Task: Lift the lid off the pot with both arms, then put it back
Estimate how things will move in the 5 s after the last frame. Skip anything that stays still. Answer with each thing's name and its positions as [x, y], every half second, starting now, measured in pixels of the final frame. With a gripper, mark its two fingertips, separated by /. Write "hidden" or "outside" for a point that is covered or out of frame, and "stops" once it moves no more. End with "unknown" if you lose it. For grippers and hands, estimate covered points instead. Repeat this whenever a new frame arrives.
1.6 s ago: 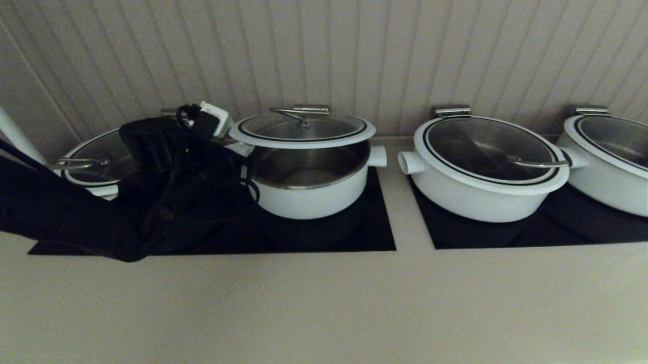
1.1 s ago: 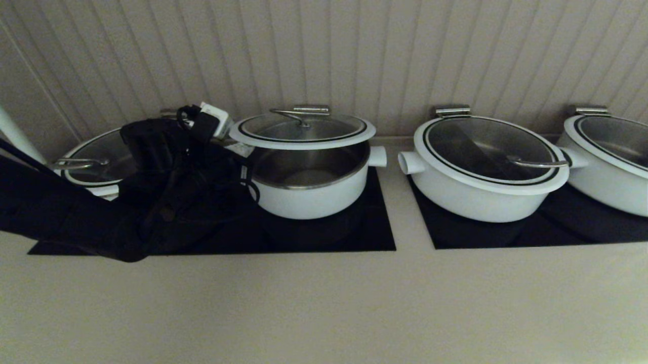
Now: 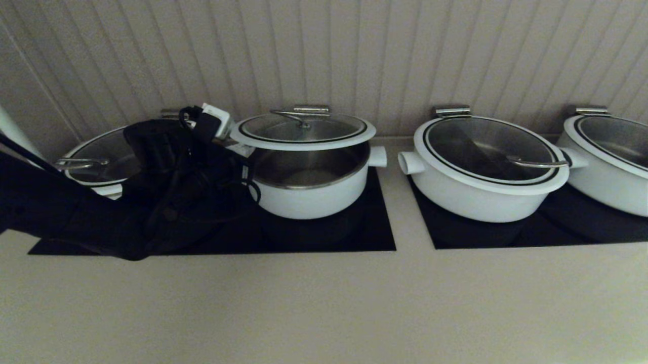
glass pot lid with metal handle: [303, 129] [303, 119] [303, 109] [302, 103] [303, 94] [302, 83] [301, 99] stops
robot's left gripper: [253, 136]/[255, 137] [253, 121]/[254, 121] [248, 103]/[249, 104] [251, 99]/[252, 100] [260, 80]/[262, 81] [254, 51]/[256, 52] [248, 43]/[250, 44] [243, 76]/[245, 77] [217, 80]/[219, 80] [233, 133]/[235, 134] [260, 123]/[261, 123]

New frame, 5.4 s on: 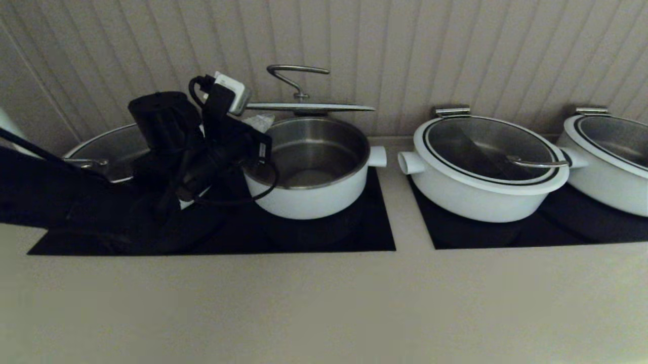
glass pot lid with metal handle: [301, 104] [300, 98] [300, 82] [300, 68] [300, 64] [300, 70] stops
robot's left gripper: [270, 108]/[272, 109] [263, 90]/[265, 90] [261, 59]/[263, 60] [259, 35]/[260, 35] [258, 30]/[260, 31] [260, 42]/[261, 43] [260, 54]/[262, 54] [262, 81]/[263, 82] [233, 79]/[235, 80] [192, 2]/[195, 3] [221, 3]/[222, 4]

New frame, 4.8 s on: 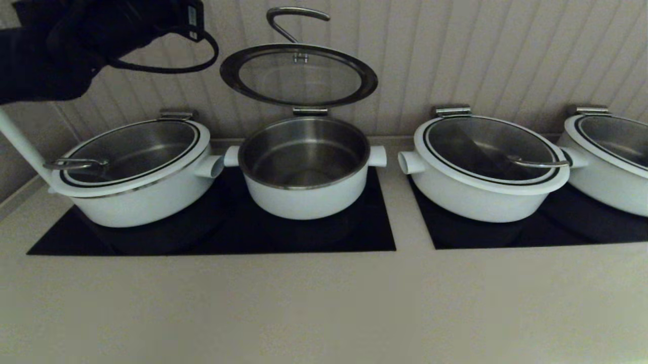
robot's left gripper: outside [235, 29]/[237, 30] [239, 34]/[240, 35] [238, 31]/[239, 32] [217, 30]/[218, 31] [207, 22]/[208, 23] [210, 52]/[211, 53] [218, 47]/[219, 48] [220, 36]/[222, 37] [225, 44]/[227, 45] [232, 59]/[234, 60]

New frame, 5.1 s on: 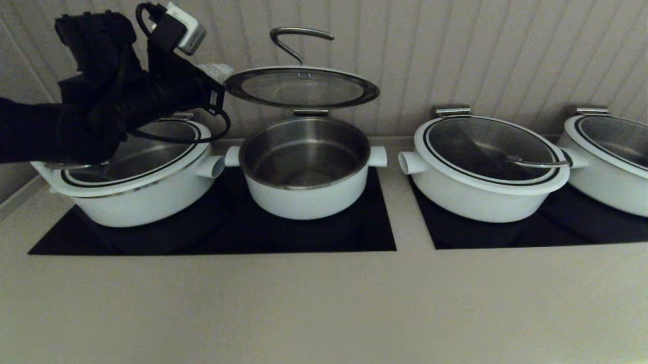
glass pot lid with metal handle: [303, 84] [302, 93] [302, 102] [303, 116] [305, 134] [305, 137] [304, 146] [303, 152] stops
robot's left gripper: [232, 62]/[234, 63] [230, 73]/[232, 74] [231, 90]/[232, 91] [234, 102]/[235, 103] [240, 111]/[241, 112] [243, 129]/[244, 130] [245, 147]/[246, 148] [253, 156]/[255, 157] [252, 156]/[253, 156] [236, 157]/[238, 158] [194, 156]/[196, 156]

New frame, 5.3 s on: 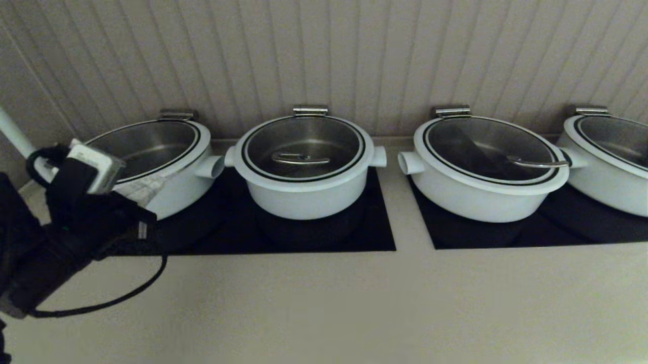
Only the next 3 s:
robot's left gripper: [160, 172]/[162, 173] [113, 217]/[115, 218] [63, 286]/[66, 286] outside outside stops

